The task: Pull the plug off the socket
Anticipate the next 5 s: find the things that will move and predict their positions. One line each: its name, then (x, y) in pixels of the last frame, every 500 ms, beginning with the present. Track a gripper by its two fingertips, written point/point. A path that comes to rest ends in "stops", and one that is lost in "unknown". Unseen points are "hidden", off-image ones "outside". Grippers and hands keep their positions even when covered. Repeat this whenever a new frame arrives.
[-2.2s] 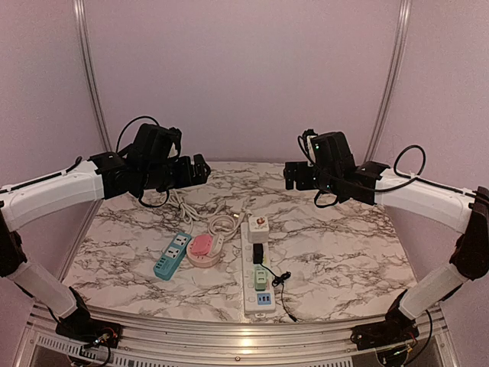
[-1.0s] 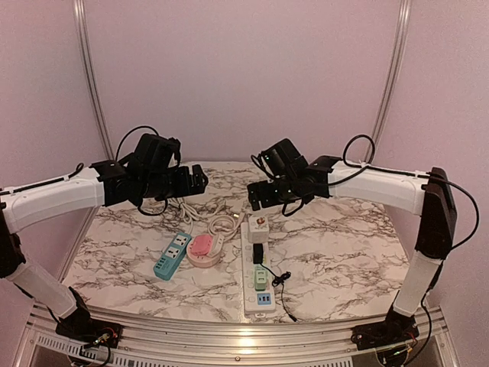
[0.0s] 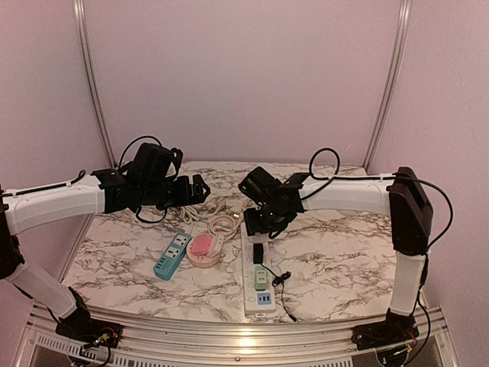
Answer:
long white power strip: (258, 265) (266, 264) (279, 263) (284, 264) stops
white cube adapter: (258, 229) (264, 229) (276, 228) (281, 229) stops
black corded adapter: (258, 253) (266, 252) (279, 251) (285, 252) stops
green plug adapter: (261, 279) (270, 277) (284, 276) (291, 277) (291, 277) (291, 277) (292, 277) stops
robot's left gripper: (182, 197)/(210, 191) (198, 208)/(226, 203) (219, 220)/(245, 212) (227, 218)/(251, 209) (250, 212)/(258, 207) (264, 215)/(264, 214) (267, 223)/(267, 223) (266, 229)/(266, 229) stops
robot's right gripper: (248, 229)/(266, 227) (254, 228)/(272, 225) (271, 228)/(289, 224) (271, 221)/(294, 217) (271, 222)/(290, 219) (270, 224)/(288, 220) stops

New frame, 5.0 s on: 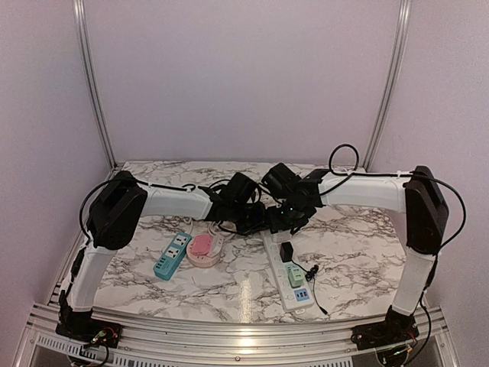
white cube adapter: (281, 229) (281, 229) (281, 225) (282, 212) (293, 203) (308, 203) (308, 202) (304, 209) (308, 210) (316, 212) (319, 212)
robot's left gripper: (267, 229)/(267, 229) (267, 229)/(267, 229) (267, 229)/(267, 229) (267, 229)/(267, 229) (266, 227)/(266, 227) (263, 211)/(263, 211) (259, 200)/(259, 200) stops
robot's right gripper: (271, 227)/(287, 223) (271, 227)/(288, 223) (271, 226)/(288, 223) (273, 210)/(290, 207) (283, 200)/(300, 198) (302, 195)/(315, 199) (305, 188)/(315, 194) (301, 201)/(311, 207) (304, 202)/(316, 211) (309, 207)/(326, 216) (317, 203)/(337, 210)

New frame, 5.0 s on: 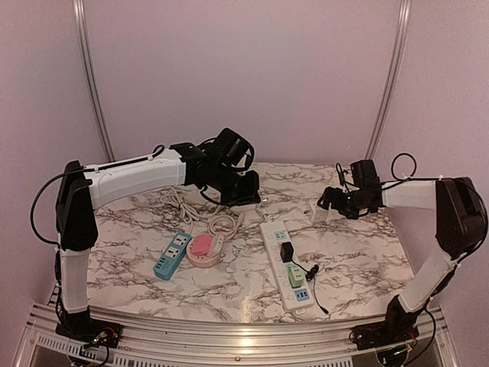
black corded adapter: (287, 252) (287, 252) (287, 252) (287, 252) (287, 252) (287, 252) (287, 252) (287, 252) (287, 252) (287, 249) (296, 238)
robot's left gripper: (259, 201)/(259, 201) (259, 211)/(259, 211) (262, 216)/(262, 216) (268, 231)/(268, 231) (275, 239)/(275, 239) (275, 242)/(275, 242) (275, 241)/(275, 241) (276, 241)/(276, 241) (281, 244)/(281, 244) stops
robot's right gripper: (317, 203)/(337, 211) (295, 218)/(317, 220) (281, 240)/(298, 238) (281, 246)/(293, 244) (279, 250)/(290, 248) (277, 249)/(290, 247) (279, 251)/(289, 249) (281, 251)/(288, 249) (281, 250)/(288, 249) (282, 248)/(288, 247) (285, 238)/(292, 236)

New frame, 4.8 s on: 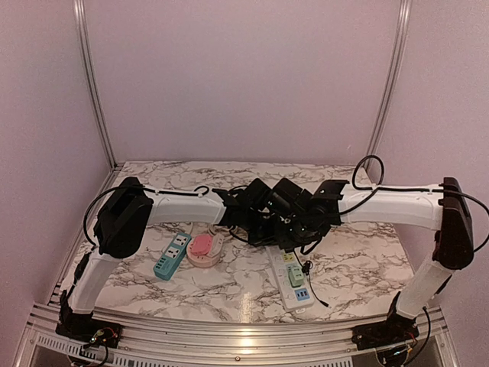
black corded adapter: (288, 242) (313, 227) (324, 226) (321, 233) (323, 238) (324, 238) (324, 238) hidden hidden hidden hidden
robot's left gripper: (281, 243)/(281, 243) (281, 243)/(281, 243) (279, 242)/(279, 242) (275, 240)/(275, 240) (274, 240)/(274, 240) (274, 240)/(274, 240) (271, 241)/(271, 241) (278, 250)/(278, 250) (278, 262)/(278, 262) (281, 264)/(281, 264) (283, 267)/(283, 267)
robot's right gripper: (284, 241)/(291, 240) (310, 224)/(317, 224) (323, 221)/(328, 223) (319, 228)/(324, 230) (319, 232)/(333, 238) (321, 222)/(341, 227) (298, 239)/(320, 239) (287, 264)/(307, 261) (286, 272)/(303, 270) (288, 274)/(301, 272) (289, 276)/(298, 274)

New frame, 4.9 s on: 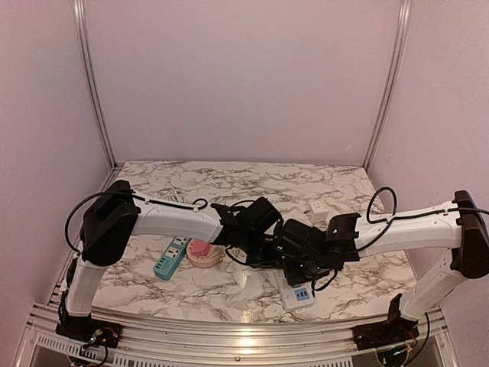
green plug adapter: (296, 276) (297, 276) (298, 276) hidden (334, 229) (346, 214) (340, 213) (338, 215) (338, 219) stops
robot's left gripper: (283, 267)/(283, 267) (287, 264)/(287, 264) (288, 264)/(288, 264) (289, 263)/(289, 263) (287, 256)/(287, 256) (269, 230)/(269, 230) (257, 212)/(257, 212) (253, 215)/(253, 215) (249, 215)/(249, 215) (240, 217)/(240, 217) (202, 223)/(202, 223)
robot's right gripper: (288, 276)/(299, 273) (290, 275)/(298, 273) (292, 273)/(299, 272) (290, 262)/(297, 260) (318, 232)/(325, 233) (345, 205)/(350, 208) (338, 208)/(342, 211) (336, 209)/(341, 213) (337, 210)/(346, 217) (340, 209)/(355, 217) (304, 204)/(323, 208)

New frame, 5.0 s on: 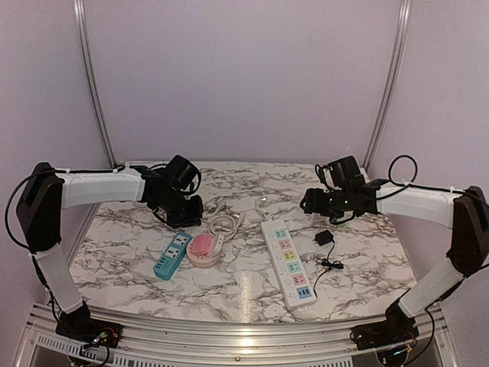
robot's left gripper: (200, 224)/(200, 224) (190, 236)/(190, 236) (189, 238)/(189, 238) (189, 239)/(189, 239) (190, 239)/(190, 239) (190, 239)/(190, 239) (209, 226)/(209, 226) (213, 236)/(213, 236) (211, 239)/(211, 239) (204, 241)/(204, 241) (194, 249)/(194, 249)
robot's right gripper: (300, 205)/(319, 208) (242, 225)/(258, 225) (220, 234)/(236, 233) (215, 240)/(227, 240) (212, 241)/(223, 241) (213, 243)/(218, 243) (216, 241)/(220, 241) (217, 240)/(220, 240) (217, 239)/(220, 239) (218, 239)/(221, 239) (222, 237)/(225, 237)

